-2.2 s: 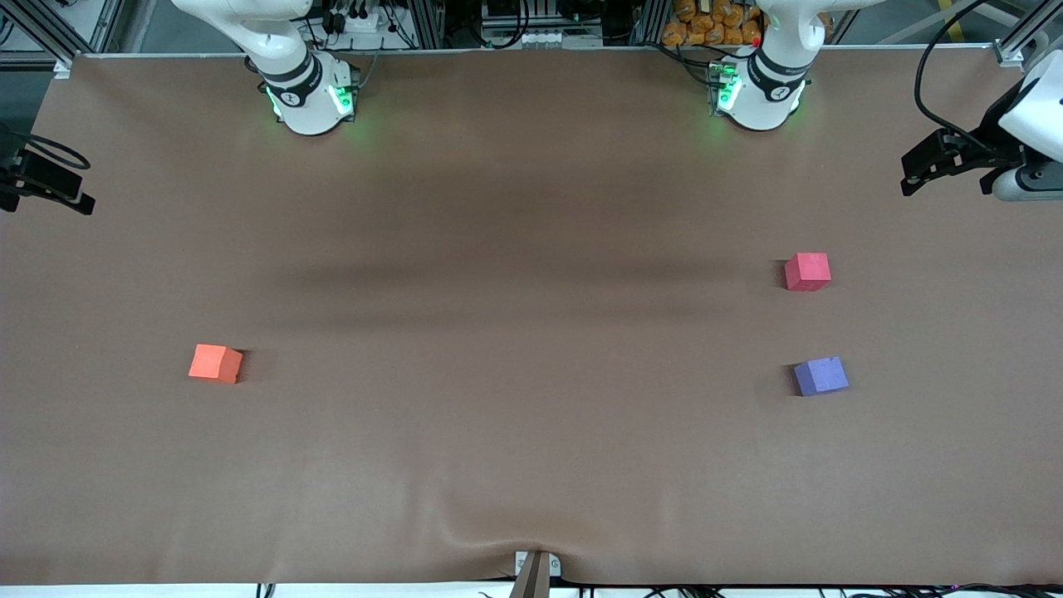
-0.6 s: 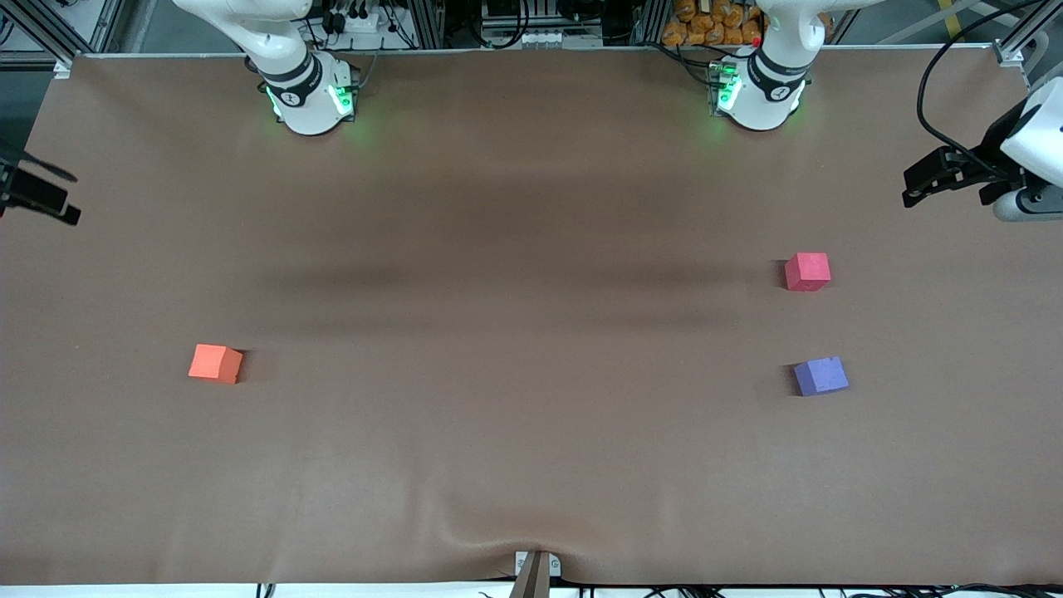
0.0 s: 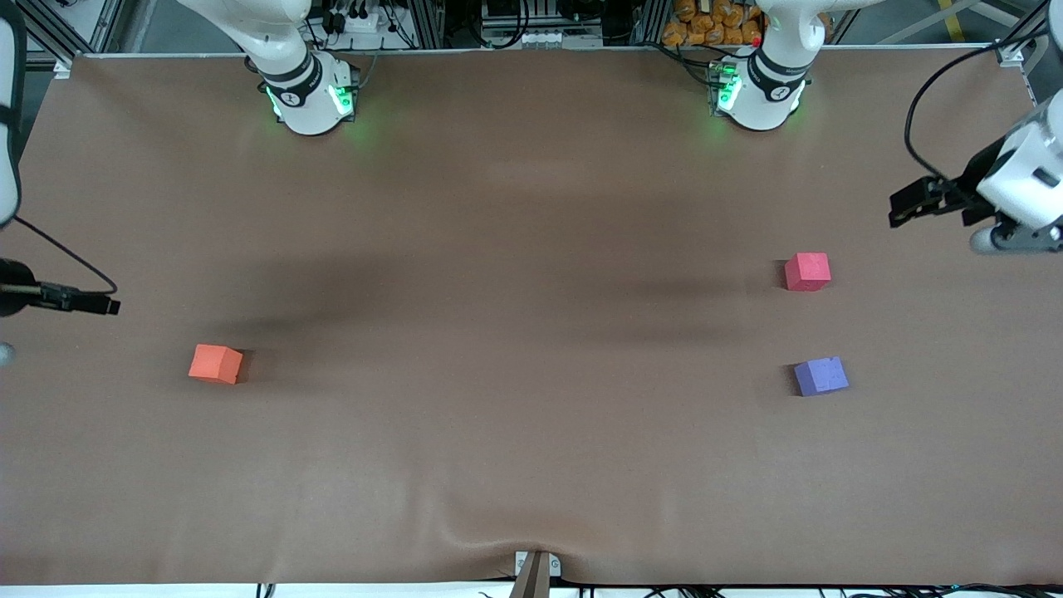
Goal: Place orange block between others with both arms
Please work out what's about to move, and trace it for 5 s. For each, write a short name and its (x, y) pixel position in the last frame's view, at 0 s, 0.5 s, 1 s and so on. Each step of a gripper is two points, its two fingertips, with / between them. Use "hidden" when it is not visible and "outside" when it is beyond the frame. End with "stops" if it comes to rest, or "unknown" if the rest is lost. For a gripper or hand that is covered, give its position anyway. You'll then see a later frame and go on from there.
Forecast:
orange block: (216, 364) (216, 364) (216, 364) (216, 364) (216, 364) (216, 364) (216, 364) (216, 364) (216, 364) (219, 367) (254, 380)
robot's left gripper: (893, 223)/(960, 220) (875, 245)/(939, 244) (875, 248)/(939, 246) (845, 264)/(904, 265) (810, 263)/(869, 266) stops
robot's right gripper: (62, 298)/(115, 307) (122, 324)/(174, 327) (127, 328)/(179, 330) (165, 336)/(214, 336) (177, 355)/(224, 357) (179, 359)/(222, 363) (193, 359)/(235, 364) (185, 358)/(228, 362) (186, 360)/(228, 364) (198, 362)/(222, 364) (236, 382)/(259, 380)

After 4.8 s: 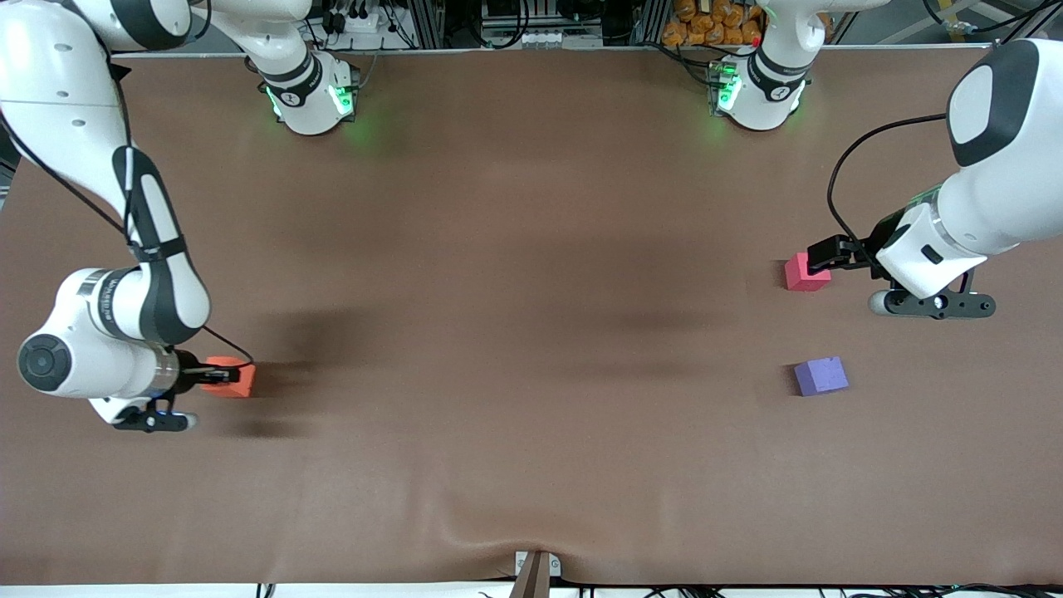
orange block: (229, 377) (319, 376) (433, 343) (484, 331) stops
robot's left gripper: (811, 270)/(869, 272) (811, 270)/(870, 273) (811, 270)/(870, 273) (812, 270)/(871, 273) (811, 270)/(870, 273) (801, 270)/(859, 274) (749, 277)/(805, 281) (634, 295)/(687, 285) (542, 303)/(589, 286) (480, 325)/(527, 318) (461, 324)/(507, 323)
robot's right gripper: (213, 375)/(236, 375) (298, 381)/(321, 375) (426, 332)/(450, 326) (475, 324)/(497, 320) (478, 326)/(502, 325) (447, 339)/(493, 339) (281, 391)/(334, 396) (158, 358)/(221, 361) (129, 271)/(197, 270) (77, 217)/(148, 217) (74, 202)/(144, 202)

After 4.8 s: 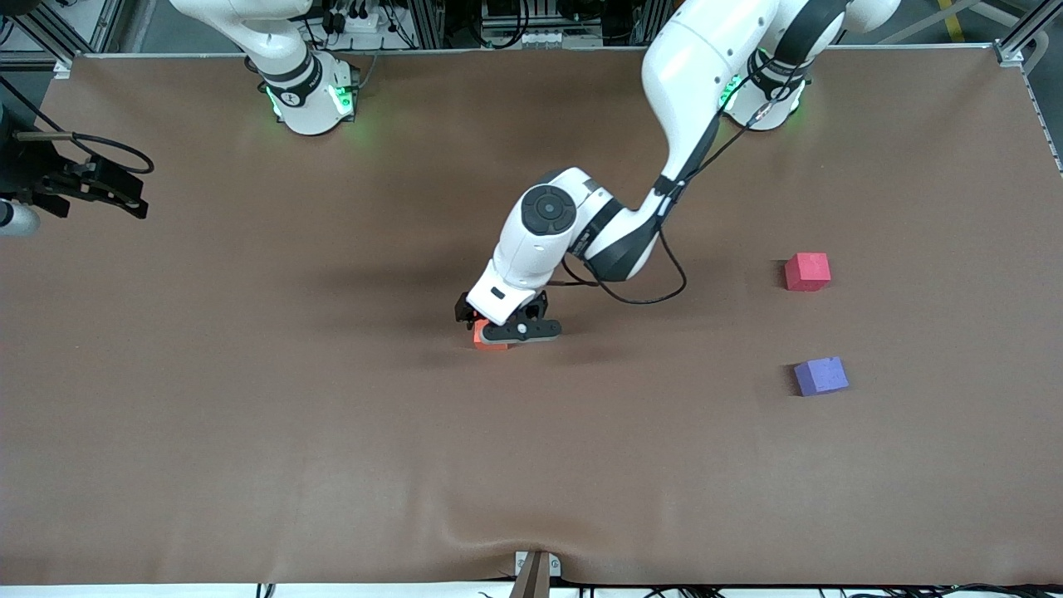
orange block: (492, 329) (492, 329) (492, 329) (492, 329) (492, 329) (496, 334) (587, 336) (711, 333) (807, 329) (825, 325) (821, 325)
robot's left gripper: (469, 324)/(515, 321) (464, 324)/(509, 328) (469, 325)/(513, 329) (464, 321)/(508, 321) (468, 322)/(511, 321) (478, 326)/(504, 325) (564, 327)/(593, 321) (719, 334)/(749, 328) (791, 328)/(820, 324) (810, 318)/(835, 317) (812, 320)/(835, 320)
robot's right gripper: (71, 211)/(143, 212) (68, 197)/(138, 198) (80, 214)/(147, 215) (83, 216)/(149, 217) (89, 216)/(155, 217) stops

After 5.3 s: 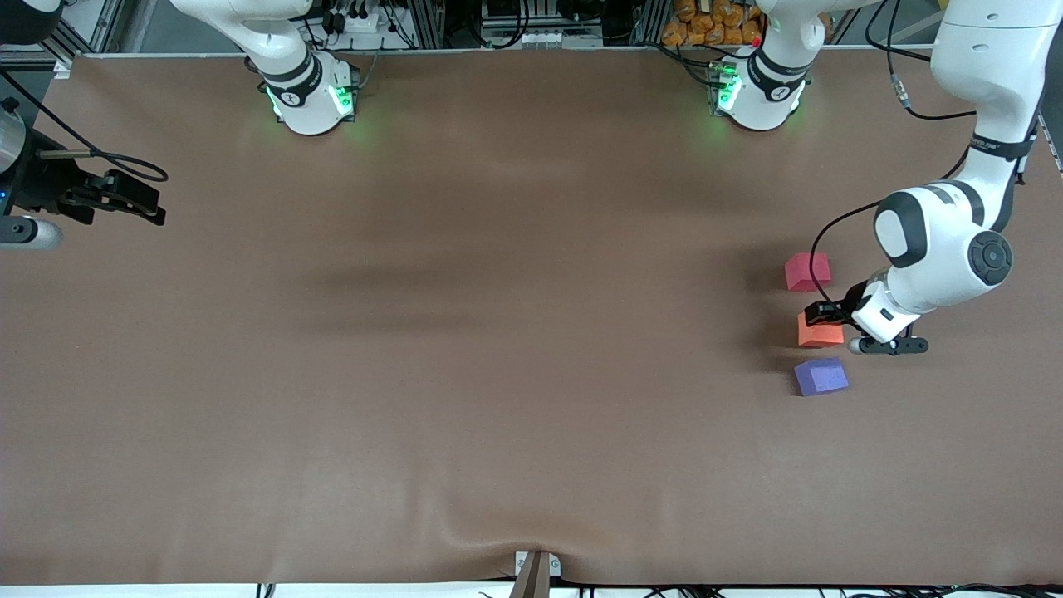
robot's left gripper: (808, 323)/(831, 323) (800, 322)/(823, 322) (806, 322)/(829, 322) (805, 323)/(828, 323) (799, 323)/(822, 324) (799, 324)/(822, 324) (805, 324)/(828, 324) (805, 325)/(828, 324) (802, 325)/(828, 324) (804, 329)/(844, 329) (844, 317)/(888, 317)

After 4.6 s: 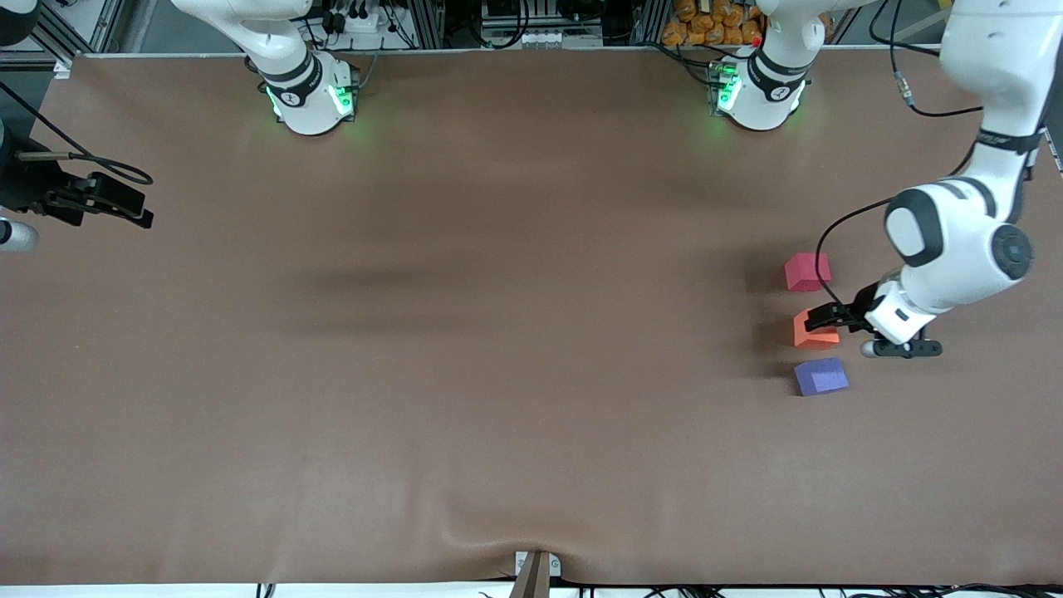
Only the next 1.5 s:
robot's left gripper: (809, 328)/(849, 328) (858, 303)/(903, 304) (939, 240)/(999, 243) (918, 217)/(983, 214)

